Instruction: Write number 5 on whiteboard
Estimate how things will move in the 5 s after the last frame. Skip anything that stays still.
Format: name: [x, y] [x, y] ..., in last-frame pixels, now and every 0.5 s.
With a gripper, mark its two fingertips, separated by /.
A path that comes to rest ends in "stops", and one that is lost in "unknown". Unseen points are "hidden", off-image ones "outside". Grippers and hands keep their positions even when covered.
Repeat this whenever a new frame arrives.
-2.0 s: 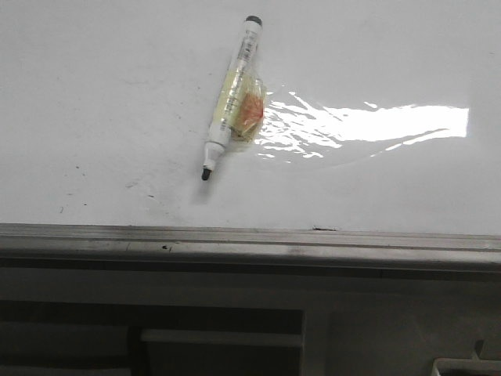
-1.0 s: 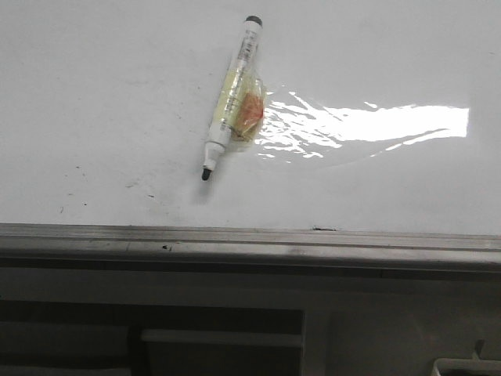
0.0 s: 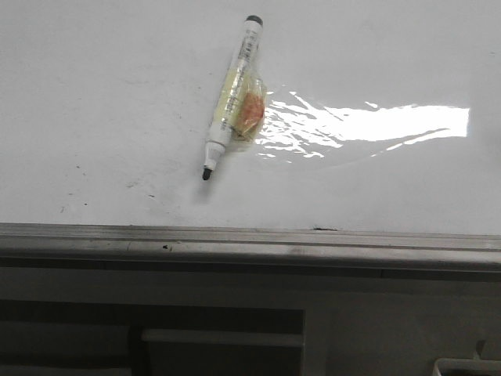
white marker with taped red magnet: [233, 97] [233, 97] [233, 97] [222, 101] [230, 74] [252, 56] [252, 68] [244, 82] [297, 2] [322, 10] [317, 48]
left gripper: outside [51, 82]/[16, 0] [222, 133]/[193, 55] [222, 153]/[222, 80] [198, 139]/[193, 93] [212, 125]/[209, 76] [211, 130]/[199, 77] [218, 129]/[196, 43] outside outside outside
right gripper: outside outside outside outside outside [312, 27]/[301, 0] [213, 86]/[200, 51] [225, 96]/[215, 63] outside [313, 11]/[311, 5] [300, 54]/[302, 33]

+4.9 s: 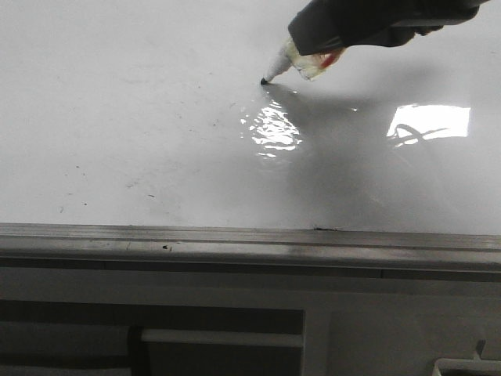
white marker with taped red magnet: [316, 39] [318, 82] [336, 94] [335, 128] [318, 71] [318, 38] [322, 61] [334, 62] [362, 58] [346, 11] [237, 41]
right gripper: [299, 45]/[301, 25] [302, 88]/[303, 67] [322, 99]/[322, 78] [322, 136]/[323, 114] [304, 77]/[305, 57] [304, 42]/[306, 22] [306, 67]/[308, 46] [318, 68]/[321, 48] [348, 65]/[350, 44] outside [196, 67]/[164, 16]

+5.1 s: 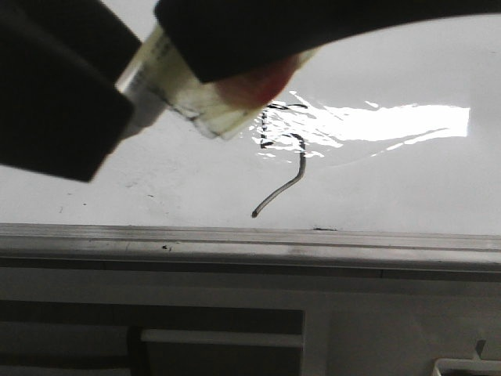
white marker with taped red magnet: [211, 51] [210, 47] [210, 29] [182, 24] [166, 63] [177, 97] [181, 101] [177, 106] stops
left gripper: [114, 137]/[137, 55] [182, 114]/[164, 59] [187, 102]/[167, 53] [178, 87]/[157, 53] [178, 113]/[167, 74] [193, 138]/[198, 82] [205, 139]/[210, 79] [222, 117]/[197, 73] [200, 69]/[110, 99] outside outside

